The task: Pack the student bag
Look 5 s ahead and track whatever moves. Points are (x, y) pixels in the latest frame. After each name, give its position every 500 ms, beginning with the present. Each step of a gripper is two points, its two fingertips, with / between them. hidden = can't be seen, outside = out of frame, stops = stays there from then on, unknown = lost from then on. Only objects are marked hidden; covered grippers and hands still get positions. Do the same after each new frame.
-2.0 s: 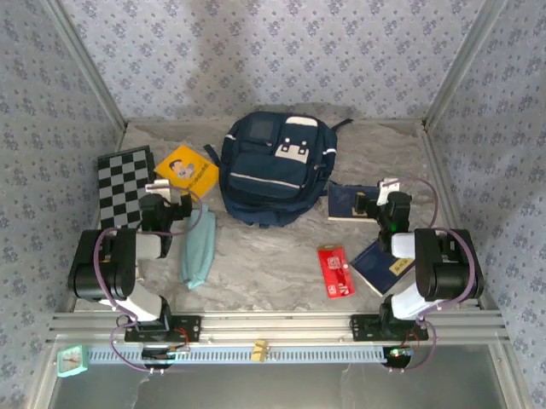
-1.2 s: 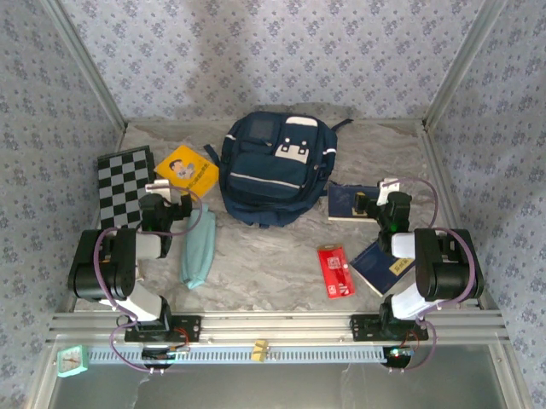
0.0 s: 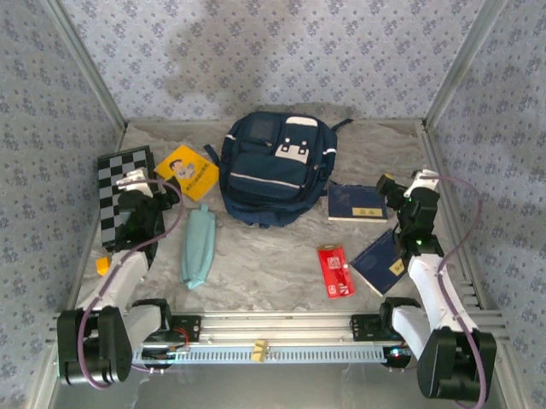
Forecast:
yellow book: (188, 172) (188, 172) (188, 172) (188, 172) (187, 171) (185, 168) (184, 166) (184, 166) (183, 165) (184, 157) (184, 156)
robot's left gripper: (140, 187)/(169, 178) (147, 202)/(170, 186) (217, 214)/(240, 202) (242, 221)/(260, 203) (248, 217)/(253, 211) (212, 208)/(216, 205) (222, 203)/(237, 193) (245, 221)/(262, 212) (239, 218)/(256, 209) (222, 203)/(239, 194) (231, 199)/(251, 193)
robot's right gripper: (389, 176)/(419, 187) (376, 195)/(401, 211) (333, 211)/(359, 223) (326, 208)/(352, 219) (327, 203)/(354, 214) (318, 205)/(344, 216) (317, 188)/(338, 201) (310, 186)/(322, 194) (313, 184)/(313, 184) (308, 180)/(308, 181) (307, 184)/(308, 185)

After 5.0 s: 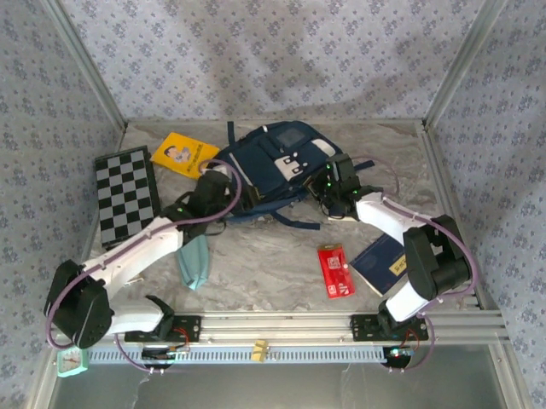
robot's left gripper: (232, 200)/(252, 194) (282, 221)/(297, 225) (287, 208)/(299, 211) (292, 202)/(293, 202) (281, 206)/(281, 206) (272, 211)/(273, 211) (276, 218)/(277, 218) (280, 214)/(281, 214) (280, 214)/(280, 214) (276, 217)/(276, 217) (270, 223)/(271, 224)
robot's right gripper: (307, 184)/(308, 185) (306, 185)/(306, 185) (305, 183)/(305, 184) (306, 181)/(306, 181) (310, 176)/(310, 177) (312, 173)/(312, 173) (328, 162)/(328, 162) (331, 162)/(343, 178) (294, 192)/(307, 209) (296, 195)/(296, 196) (307, 184)/(307, 185)

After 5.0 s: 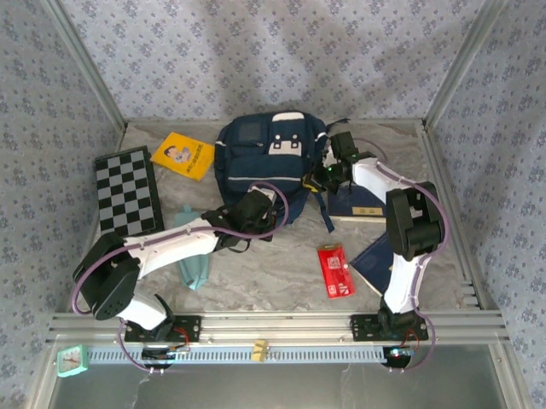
navy backpack: (270, 167) (272, 170) (273, 170) (276, 170) (278, 173) stops
robot's left gripper: (270, 224)/(271, 224) (273, 219)/(274, 219) (276, 219)/(276, 219) (276, 218)/(276, 218) (233, 207)/(233, 207) (215, 196)/(216, 196) (214, 189)/(215, 189) (192, 184)/(203, 179) (175, 174)/(192, 162) (179, 180)/(196, 169) (183, 185)/(197, 172)
robot's right gripper: (306, 184)/(307, 185) (310, 184)/(323, 198) (287, 200)/(295, 211) (301, 202)/(302, 203) (315, 198)/(315, 198) (312, 203)/(312, 203) (309, 205)/(310, 205) (312, 203)/(320, 211) (288, 192)/(307, 197) stops

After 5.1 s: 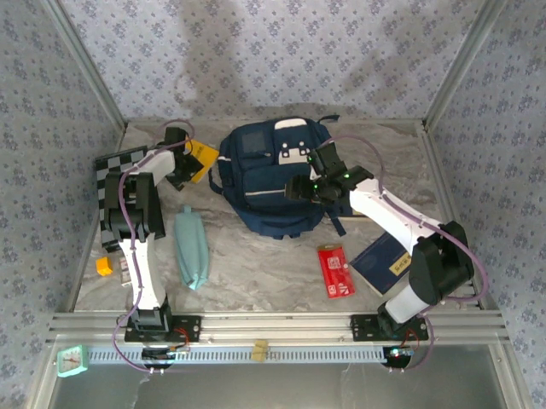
yellow book: (185, 157) (186, 157) (185, 166) (183, 175) (185, 177) (181, 187) (181, 187) (181, 187) (182, 188) (188, 190) (188, 190)
robot's left gripper: (184, 184)/(197, 171) (190, 180)/(195, 174) (181, 192)/(184, 190) (183, 174)/(196, 168) (193, 176)/(208, 173) (187, 202)/(202, 199) (159, 191)/(175, 181) (161, 189)/(180, 177) (168, 191)/(188, 182) (171, 198)/(189, 187) (169, 202)/(182, 193)
robot's right gripper: (291, 192)/(312, 196) (293, 193)/(314, 197) (290, 195)/(311, 198) (280, 197)/(302, 199) (281, 197)/(303, 199) (263, 204)/(286, 205) (218, 199)/(235, 200) (208, 195)/(223, 195) (211, 196)/(226, 196) (206, 194)/(218, 194) (205, 198)/(221, 197)

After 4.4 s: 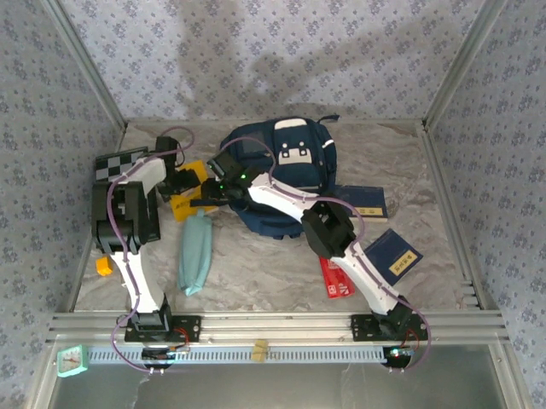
navy backpack: (277, 176) (277, 176) (277, 176) (277, 176) (277, 176) (277, 176) (268, 181) (271, 185) (272, 187) stops
yellow book: (188, 190) (188, 190) (188, 190) (188, 190) (189, 190) (188, 188) (189, 174) (196, 167) (200, 162) (203, 158) (205, 156)
robot's left gripper: (175, 196)/(194, 187) (167, 203)/(182, 193) (171, 202)/(181, 194) (170, 202)/(179, 195) (170, 202)/(179, 195) (170, 201)/(179, 195) (154, 183)/(167, 172) (153, 176)/(169, 158) (176, 184)/(188, 167) (191, 179)/(201, 163) (190, 170)/(195, 162)
robot's right gripper: (207, 193)/(218, 193) (207, 197)/(222, 196) (201, 201)/(216, 200) (197, 199)/(211, 199) (200, 198)/(211, 199) (205, 198)/(206, 198) (195, 184)/(195, 183) (207, 170)/(208, 169) (214, 173)/(215, 173) (220, 172)/(220, 172) (224, 169)/(225, 169)

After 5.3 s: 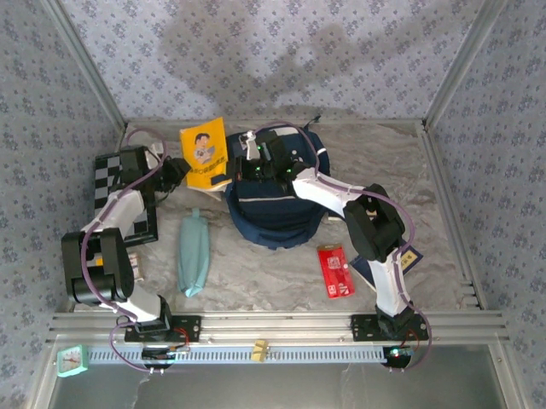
yellow book: (205, 155) (228, 145) (252, 134) (272, 127) (282, 129) (292, 131) (302, 142) (318, 160) (339, 180) (359, 200) (360, 200)
robot's left gripper: (190, 169)/(192, 166) (173, 155)/(175, 153) (215, 140)/(217, 139) (253, 131)/(255, 129) (274, 135)/(275, 134) (272, 141)/(274, 139) (273, 147)/(275, 145) (251, 173)/(266, 177) (275, 204)/(286, 217) (276, 203)/(287, 220) (278, 200)/(286, 213)
robot's right gripper: (224, 169)/(225, 169) (225, 164)/(246, 164) (267, 164)/(288, 170) (291, 149)/(304, 160) (299, 133)/(304, 147) (307, 142)/(310, 148) (310, 155)/(311, 156) (338, 180)/(339, 181) (360, 209)/(362, 211) stops

